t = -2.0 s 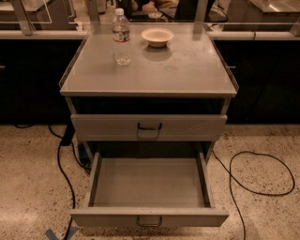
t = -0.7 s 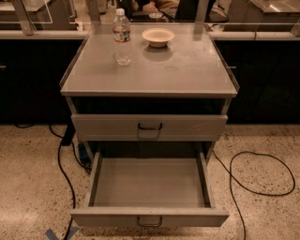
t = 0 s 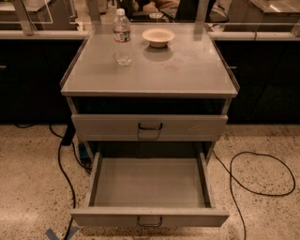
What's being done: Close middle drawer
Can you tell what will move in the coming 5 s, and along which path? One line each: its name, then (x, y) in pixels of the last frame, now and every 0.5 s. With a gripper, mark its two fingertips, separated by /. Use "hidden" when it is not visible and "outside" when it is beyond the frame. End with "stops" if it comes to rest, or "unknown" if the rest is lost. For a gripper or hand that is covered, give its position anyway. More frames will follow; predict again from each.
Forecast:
robot gripper: outside outside outside outside outside outside (280, 202)/(278, 238) (263, 205)/(262, 238) (262, 210)/(260, 238) (254, 217)/(251, 238) (248, 222)/(245, 238)

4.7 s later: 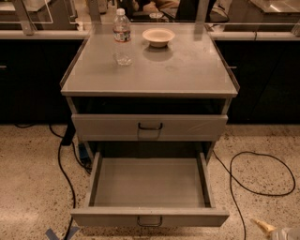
gray drawer with black handle: (150, 187) (150, 187) (150, 187) (150, 187) (150, 187) (150, 187) (150, 187) (150, 187) (150, 187) (150, 185) (150, 178)
robot gripper: (252, 220)/(248, 238) (247, 224)/(243, 238) (242, 227)/(238, 238) (234, 232)/(230, 238) (227, 236)/(223, 238) (217, 238)/(212, 238) (215, 236)/(209, 238) (207, 231)/(201, 238) (201, 225)/(194, 238) (195, 218)/(188, 238) (191, 207)/(184, 238)

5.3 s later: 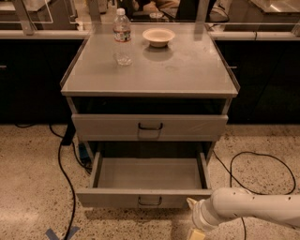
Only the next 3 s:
gray drawer with black handle: (150, 174) (150, 173) (150, 170) (150, 163) (150, 157) (150, 152) (150, 148)
robot gripper: (187, 199)/(181, 238) (187, 198)/(181, 238) (185, 195)/(181, 238) (178, 184)/(173, 227) (172, 173)/(165, 215) (170, 166)/(160, 204) (168, 159)/(156, 194)

